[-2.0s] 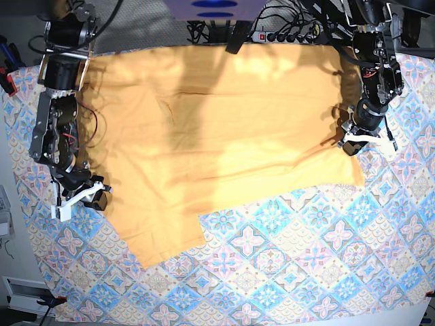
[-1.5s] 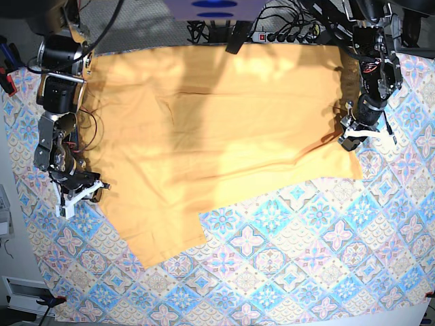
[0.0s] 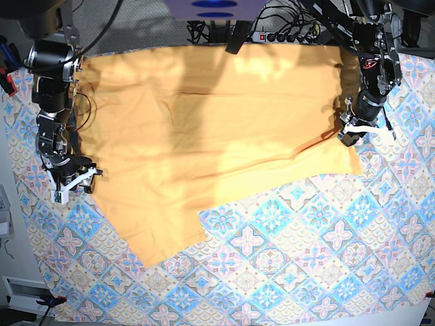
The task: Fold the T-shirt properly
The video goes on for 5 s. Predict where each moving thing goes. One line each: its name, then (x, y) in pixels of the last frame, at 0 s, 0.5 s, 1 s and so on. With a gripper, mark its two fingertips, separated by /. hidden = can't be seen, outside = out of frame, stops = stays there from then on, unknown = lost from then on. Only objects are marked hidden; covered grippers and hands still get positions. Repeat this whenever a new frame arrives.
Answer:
orange T-shirt: (209, 134) (209, 134) (209, 134) (208, 133) (205, 127) (202, 117) (200, 114) (199, 112) (199, 110) (200, 107) (202, 105)
robot's left gripper: (339, 140)/(338, 141) (339, 140)/(338, 141) (339, 142)/(338, 142) (339, 142)/(338, 142) (339, 141)/(338, 141) (351, 132)/(351, 133) (355, 124)/(354, 125) (355, 114)/(354, 115) (342, 95)/(341, 95) (352, 87)/(351, 88) (362, 88)/(361, 89)
robot's right gripper: (93, 184)/(79, 182) (97, 173)/(87, 172) (107, 175)/(106, 175) (98, 173)/(97, 173) (83, 164)/(83, 164) (76, 157)/(76, 157) (77, 154)/(76, 154) (77, 152)/(77, 152) (78, 152)/(78, 152) (79, 151)/(78, 151) (84, 145)/(82, 145)

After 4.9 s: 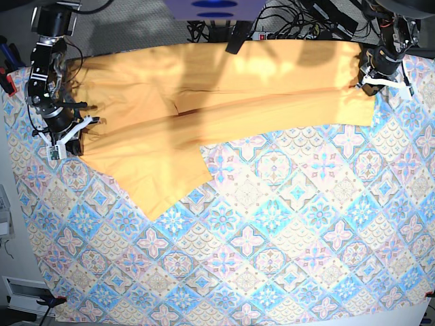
orange T-shirt: (200, 105) (206, 105) (212, 105) (215, 105) (215, 105) (215, 105) (214, 100) (215, 94) (216, 91) stops
robot's left gripper: (362, 88)/(361, 89) (362, 88)/(361, 89) (358, 89)/(358, 89) (358, 87)/(357, 88) (358, 88)/(357, 88) (358, 88)/(357, 88) (358, 89)/(357, 89) (358, 93)/(357, 93) (358, 94)/(358, 94) (359, 94)/(357, 95) (365, 87)/(349, 98)
robot's right gripper: (80, 147)/(80, 147) (78, 157)/(66, 156) (128, 175)/(116, 177) (132, 183)/(121, 185) (131, 180)/(120, 181) (125, 177)/(124, 177) (109, 169)/(109, 169) (97, 135)/(96, 135) (83, 110)/(82, 110) (88, 108)/(80, 110) (131, 108)/(123, 112)

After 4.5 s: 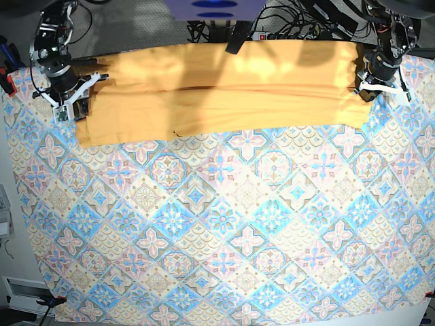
orange T-shirt: (216, 90) (215, 90) (214, 90) (214, 90) (214, 90) (213, 90) (209, 90) (197, 92) (189, 92) (175, 92) (175, 92)
robot's left gripper: (359, 94)/(357, 95) (365, 87)/(349, 98) (365, 92)/(350, 103) (363, 86)/(348, 98) (355, 83)/(340, 93) (349, 84)/(335, 92) (331, 80)/(329, 81) (313, 97)/(312, 97) (287, 104)/(285, 105) (249, 104)/(247, 104) (236, 103)/(233, 103)
robot's right gripper: (88, 108)/(80, 110) (131, 108)/(123, 112) (165, 104)/(160, 107) (166, 104)/(161, 107) (167, 104)/(162, 107) (167, 104)/(162, 107) (167, 104)/(162, 107) (164, 104)/(159, 107) (154, 108)/(149, 111) (153, 108)/(147, 111) (150, 109)/(145, 112)

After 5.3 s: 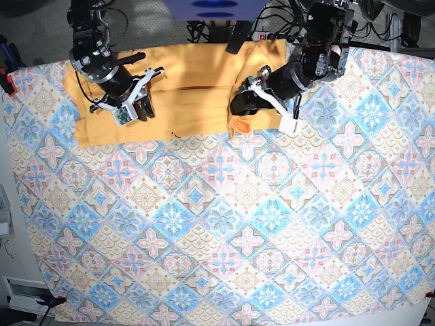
orange T-shirt: (175, 92) (175, 91) (175, 91) (175, 91) (175, 91) (182, 92) (223, 103) (233, 104) (229, 104) stops
robot's left gripper: (236, 103)/(229, 102) (240, 106)/(233, 103) (278, 87)/(266, 84) (293, 79)/(271, 78) (277, 86)/(257, 85) (272, 88)/(269, 88) (313, 102)/(311, 103) (322, 103)/(320, 103) (318, 101)/(315, 101) stops
robot's right gripper: (150, 109)/(145, 112) (150, 109)/(145, 112) (151, 109)/(145, 112) (152, 109)/(146, 112) (150, 109)/(145, 112) (151, 109)/(145, 112) (124, 118)/(116, 121) (136, 119)/(125, 123) (128, 125)/(118, 129) (142, 108)/(131, 112) (144, 112)/(133, 115)

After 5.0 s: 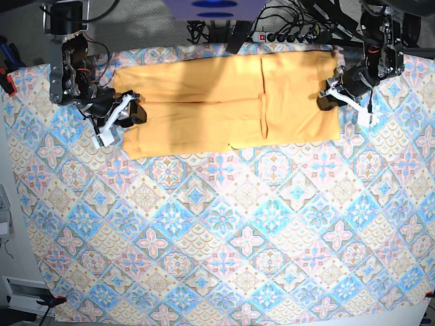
orange T-shirt: (229, 104) (229, 104) (229, 104) (229, 104) (229, 103) (229, 103) (229, 103) (230, 102) (235, 105) (247, 107) (258, 105)
robot's left gripper: (318, 100)/(315, 100) (318, 100)/(315, 101) (318, 100)/(315, 101) (318, 100)/(315, 101) (318, 100)/(315, 101) (318, 100)/(315, 101) (318, 100)/(315, 101) (318, 100)/(315, 101) (313, 99)/(310, 99) (305, 98)/(303, 99) (305, 99)/(303, 99)
robot's right gripper: (144, 112)/(133, 115) (144, 115)/(131, 119) (143, 114)/(130, 117) (158, 109)/(144, 114) (155, 109)/(148, 111) (141, 113)/(125, 118) (156, 109)/(140, 114) (157, 102)/(154, 104) (165, 121)/(163, 122) (193, 119)/(192, 121) (222, 107)/(220, 108)

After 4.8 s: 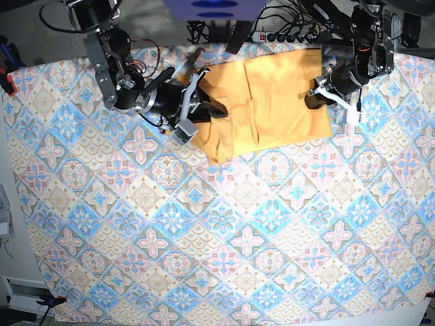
orange T-shirt: (257, 104) (259, 107) (240, 119) (247, 121) (251, 120) (258, 121) (258, 119) stops
robot's left gripper: (305, 99)/(303, 99) (296, 101)/(294, 102) (270, 115)/(268, 115) (283, 120)/(275, 120) (300, 106)/(281, 104) (330, 102)/(311, 103) (334, 104)/(315, 105) (333, 104)/(314, 105) (330, 108)/(311, 109) (329, 108)/(310, 109) (330, 104)/(311, 105)
robot's right gripper: (220, 107)/(219, 108) (242, 112)/(241, 114) (234, 125)/(233, 127) (239, 122)/(238, 124) (242, 126)/(241, 128) (268, 126)/(268, 128) (280, 115)/(275, 130) (223, 155)/(217, 164) (249, 113)/(247, 115) (268, 110)/(267, 113) (254, 128)/(253, 130)

